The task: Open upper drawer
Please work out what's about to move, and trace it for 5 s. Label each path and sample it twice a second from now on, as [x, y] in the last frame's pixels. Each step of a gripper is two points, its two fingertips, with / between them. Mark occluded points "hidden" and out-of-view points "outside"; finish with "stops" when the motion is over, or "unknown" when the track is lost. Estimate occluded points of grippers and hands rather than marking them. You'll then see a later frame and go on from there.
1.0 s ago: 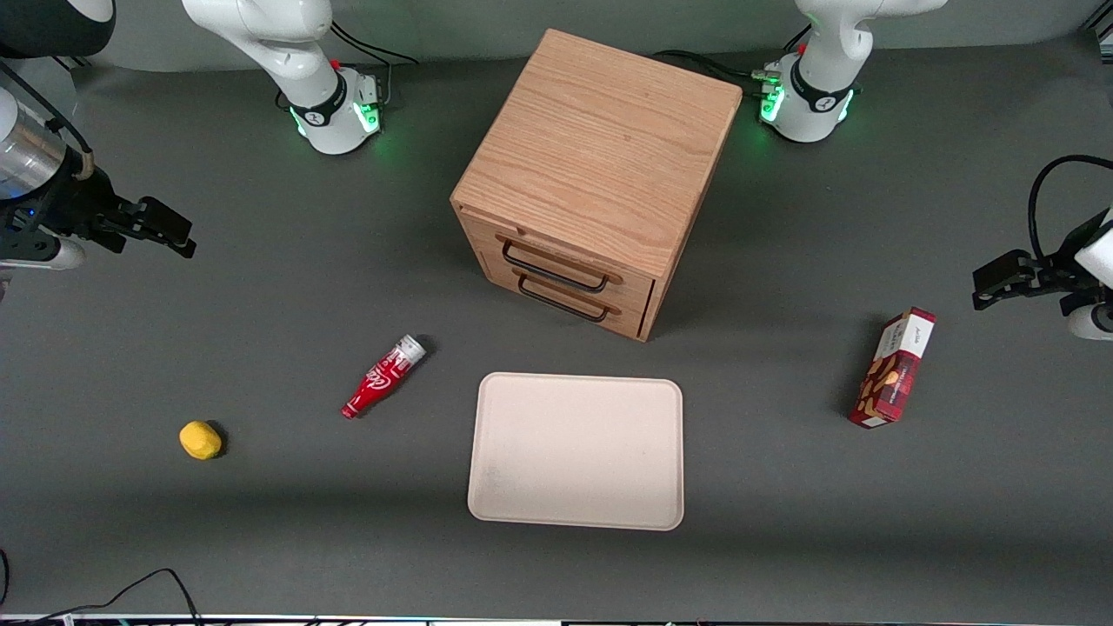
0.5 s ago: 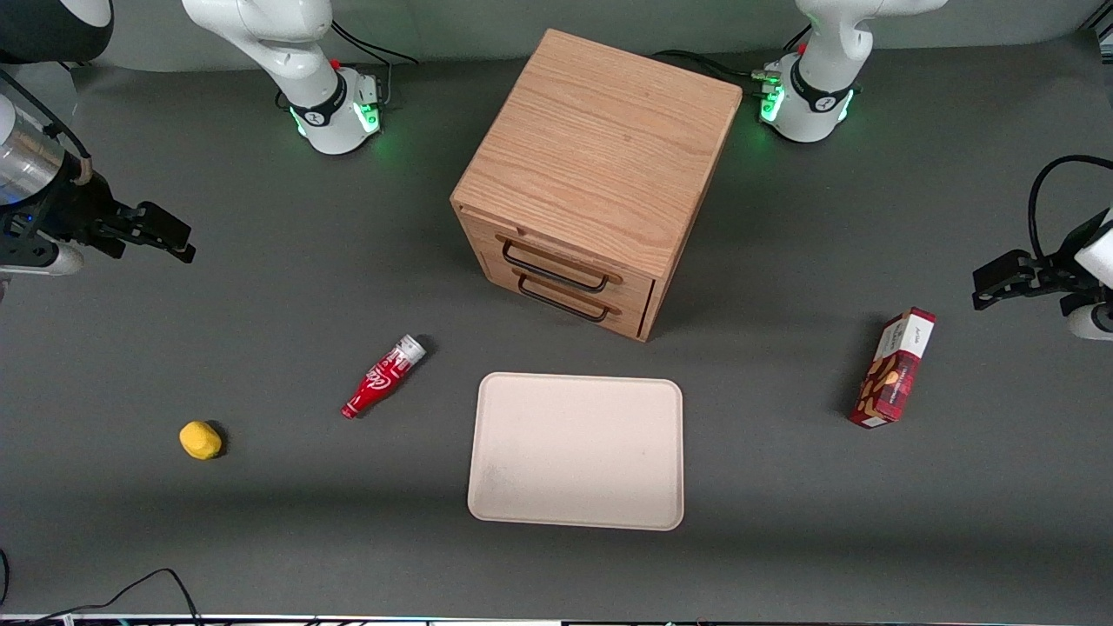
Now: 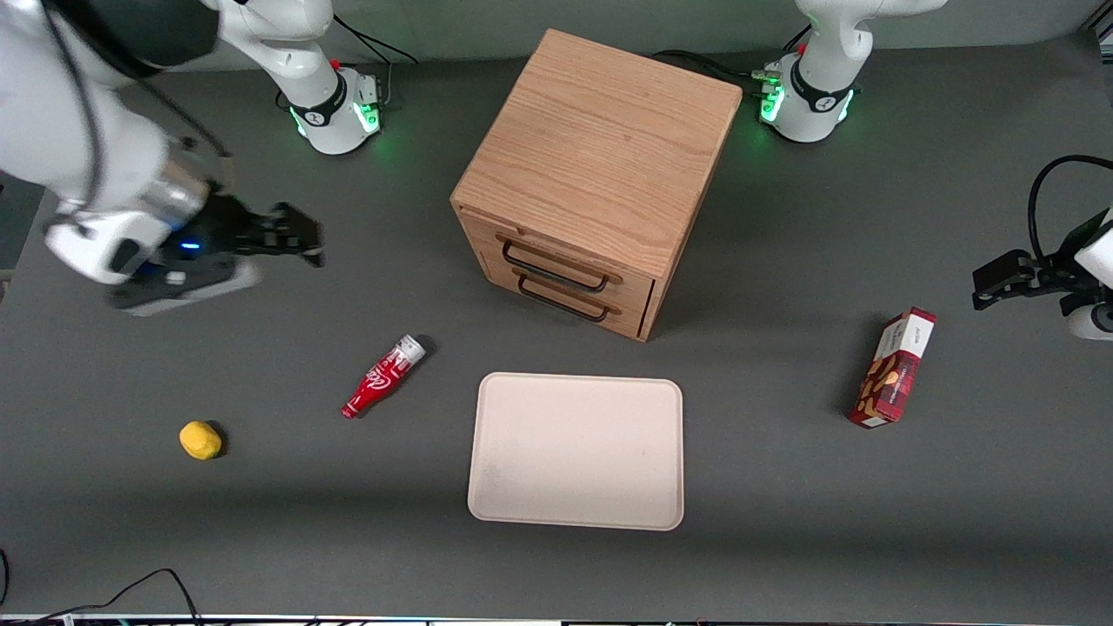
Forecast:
upper wooden drawer with black handle: [588, 198] [588, 198] [588, 198] [588, 198] [588, 198] [586, 202] [583, 208] [580, 216] [567, 241] [554, 267] [542, 291]
gripper: [253, 280]/[319, 261] [415, 284]/[469, 245] [495, 284]/[539, 237] [511, 305]/[547, 258] [515, 319]/[549, 273] [515, 324]/[548, 278] [512, 330]/[545, 284] [499, 332]/[530, 284] [504, 356]/[531, 307] [468, 393]/[497, 342] [445, 423]/[474, 370]

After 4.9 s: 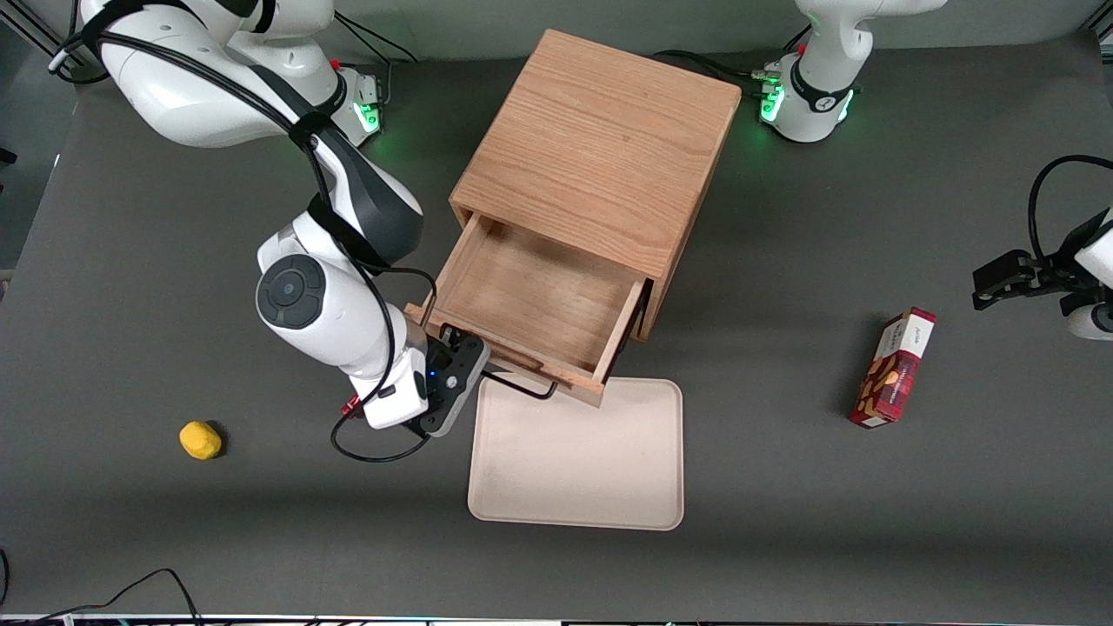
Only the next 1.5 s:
upper wooden drawer with black handle: [543, 289] [534, 304] [526, 319] [518, 334]
gripper: [446, 421]/[475, 368] [427, 444]/[458, 390] [397, 473]/[435, 420] [310, 481]/[366, 428]

